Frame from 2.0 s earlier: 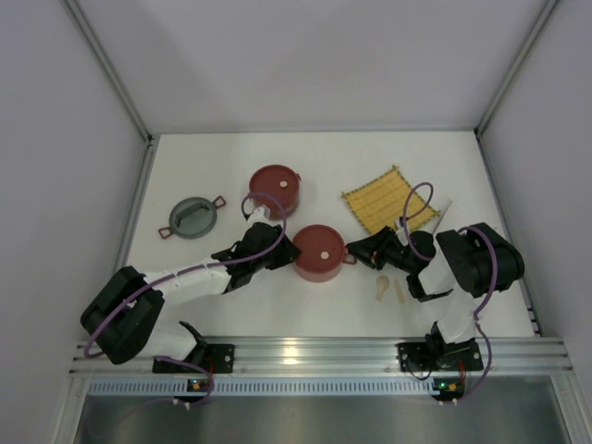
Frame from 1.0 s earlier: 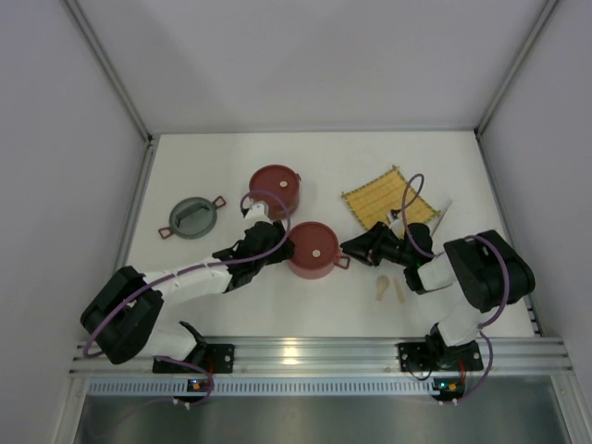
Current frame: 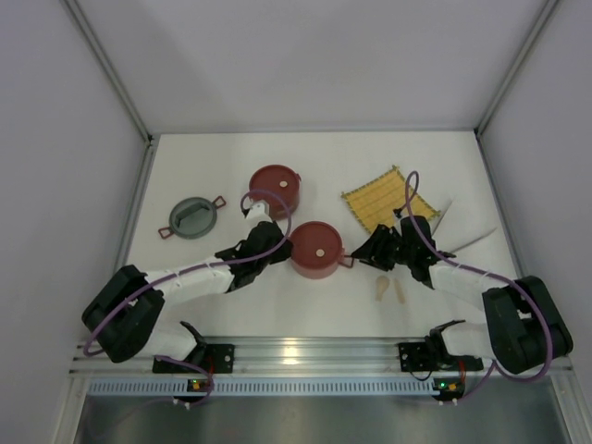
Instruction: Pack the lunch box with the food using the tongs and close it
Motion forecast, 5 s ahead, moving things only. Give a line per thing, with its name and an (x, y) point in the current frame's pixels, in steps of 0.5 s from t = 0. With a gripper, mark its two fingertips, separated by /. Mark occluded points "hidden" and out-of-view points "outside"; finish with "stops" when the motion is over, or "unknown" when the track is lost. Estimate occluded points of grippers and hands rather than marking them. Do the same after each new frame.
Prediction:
dark red lunch box tier with loop handles: (316, 250) (326, 251) stops
robot's left gripper: (288, 246)/(291, 245) (297, 249)/(300, 248) stops
robot's right gripper: (352, 254)/(359, 258) (356, 259)/(363, 262) (359, 259)/(366, 263) (358, 252)/(365, 256) (356, 251)/(366, 258) (352, 259)/(366, 271) (349, 257)/(361, 270) (350, 254)/(362, 266) (352, 249)/(359, 256) (352, 249)/(356, 252) (350, 246)/(354, 249)

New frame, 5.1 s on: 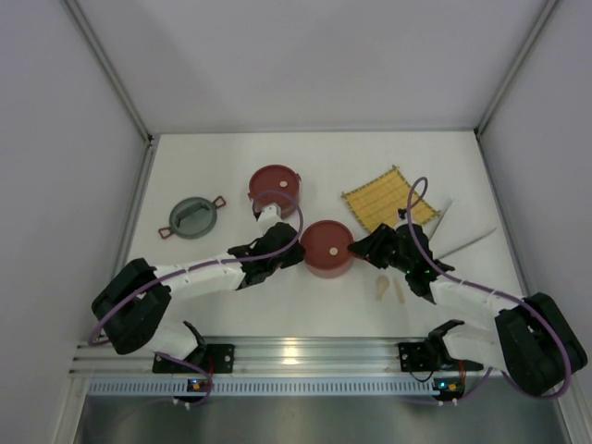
robot's right gripper: (350, 246)/(354, 249) (349, 245)/(353, 248) (347, 244)/(351, 247) (344, 245)/(349, 247) (342, 243)/(347, 245) (340, 244)/(345, 246) (339, 249)/(345, 252) (342, 231)/(345, 231) (346, 239)/(353, 240) (348, 248)/(348, 248) (348, 247)/(348, 247)

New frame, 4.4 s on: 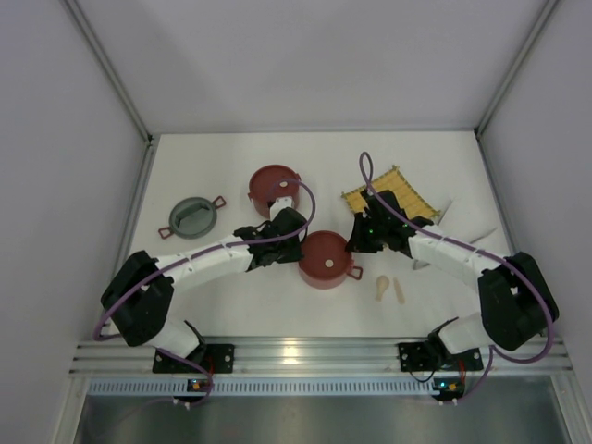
robot's left gripper: (297, 254)/(299, 254) (296, 254)/(298, 254) (294, 255)/(296, 255) (292, 256)/(294, 256) (292, 259)/(294, 259) (295, 259)/(297, 258) (296, 259)/(298, 259) (298, 261)/(300, 260) (280, 267)/(300, 263) (278, 260)/(292, 256) (281, 267)/(294, 262)
robot's right gripper: (347, 248)/(349, 249) (348, 248)/(348, 248) (346, 242)/(347, 242) (342, 233)/(343, 233) (348, 264)/(359, 265) (347, 266)/(358, 271) (347, 266)/(356, 272) (348, 262)/(352, 265) (348, 259)/(351, 262) (352, 252)/(356, 254) (350, 250)/(354, 252)

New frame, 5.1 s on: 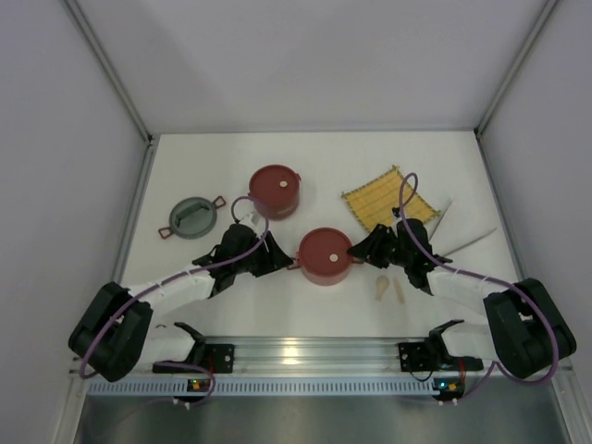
dark red lunch box tier with loop handles: (326, 256) (326, 256) (326, 256) (325, 255) (324, 255) (324, 254) (324, 255) (325, 255) (324, 251) (324, 237) (322, 216)
robot's left gripper: (280, 265)/(292, 261) (287, 263)/(298, 258) (295, 260)/(303, 256) (296, 264)/(303, 258) (297, 263)/(302, 257) (297, 253)/(302, 249) (297, 255)/(301, 251) (298, 252)/(301, 249) (298, 250)/(301, 248) (296, 239)/(299, 237) (295, 222)/(299, 220)
robot's right gripper: (350, 250)/(354, 252) (350, 250)/(354, 252) (350, 250)/(353, 252) (349, 250)/(353, 252) (349, 250)/(353, 252) (348, 250)/(352, 252) (348, 249)/(351, 251) (349, 250)/(353, 252) (350, 248)/(354, 250) (348, 234)/(353, 236) (346, 208)/(350, 210)

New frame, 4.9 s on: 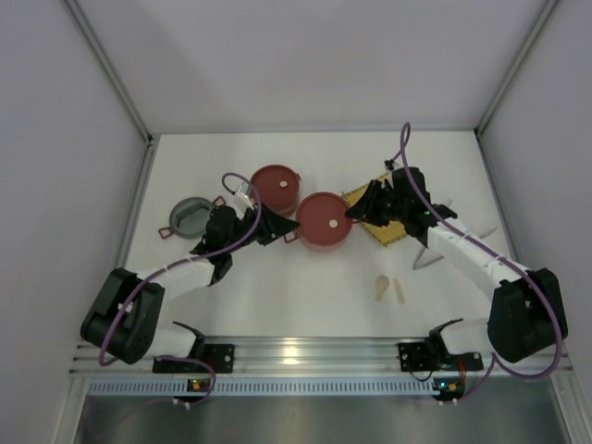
dark red lunch box tier with loop handles: (324, 221) (315, 196) (302, 179) (296, 201) (287, 249) (285, 269) (285, 276) (285, 276) (285, 276) (285, 276) (287, 270)
robot's left gripper: (296, 226)/(299, 223) (288, 201)/(293, 198) (279, 191)/(283, 187) (270, 190)/(272, 188) (267, 186)/(268, 185) (267, 186)/(268, 185) (247, 201)/(255, 194) (239, 231)/(249, 222) (239, 236)/(248, 227) stops
robot's right gripper: (347, 213)/(351, 215) (338, 185)/(343, 187) (321, 161)/(325, 163) (288, 155)/(288, 155) (287, 163)/(287, 164) (305, 192)/(307, 192) (297, 232)/(311, 229) (279, 265)/(309, 258) (262, 268)/(299, 265) (259, 270)/(295, 270) (272, 270)/(298, 270)

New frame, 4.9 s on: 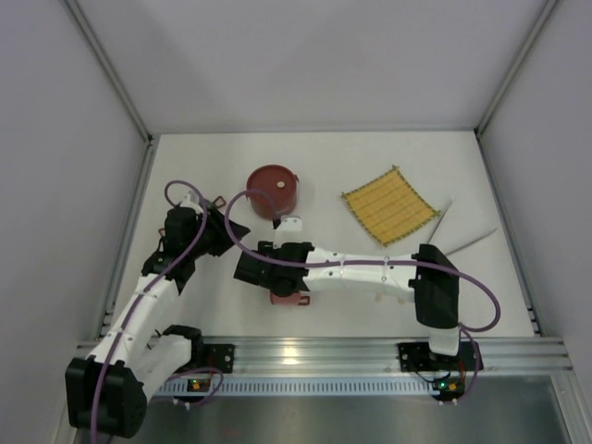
dark red lunch box tier with loop handles: (287, 276) (292, 234) (291, 193) (262, 163) (253, 160) (255, 174) (261, 175) (267, 172) stops
robot's left gripper: (240, 237)/(248, 229) (238, 236)/(246, 228) (230, 221)/(239, 213) (225, 203)/(233, 195) stops
robot's right gripper: (272, 270)/(298, 270) (298, 257)/(325, 257) (291, 180)/(311, 188) (270, 144)/(280, 158) (270, 153)/(276, 167) (266, 168)/(273, 180) (273, 168)/(279, 180) (281, 167)/(285, 180) stops

